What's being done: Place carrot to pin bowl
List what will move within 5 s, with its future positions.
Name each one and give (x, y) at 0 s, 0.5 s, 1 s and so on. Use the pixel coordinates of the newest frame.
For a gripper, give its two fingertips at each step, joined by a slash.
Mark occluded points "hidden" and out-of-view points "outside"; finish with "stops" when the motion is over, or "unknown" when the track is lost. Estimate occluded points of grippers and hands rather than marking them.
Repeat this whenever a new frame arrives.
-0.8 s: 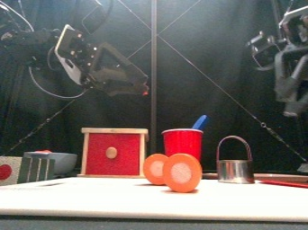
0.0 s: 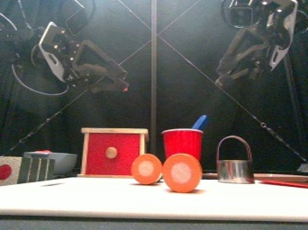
toy carrot piece with green leaves: (148, 169) (152, 169) (154, 169) (154, 169) (154, 169) (154, 169) (152, 169) (151, 169) (153, 167) (140, 145) (103, 99)
robot's left gripper: (125, 86)/(122, 74) (125, 84)/(122, 73) (121, 86)/(119, 75) (110, 83)/(103, 74) (123, 105)/(131, 81) (130, 147)/(153, 120) (131, 169)/(158, 143) (140, 173)/(168, 148) (141, 179)/(168, 155) (136, 142)/(155, 118) (95, 103)/(105, 83)
robot's right gripper: (221, 62)/(221, 80) (212, 81)/(218, 98) (183, 98)/(203, 124) (160, 112)/(189, 139) (171, 85)/(188, 110) (201, 83)/(213, 105) (203, 84)/(213, 106) (206, 88)/(217, 109) (209, 85)/(219, 107) (210, 85)/(220, 107) (212, 87)/(222, 109)

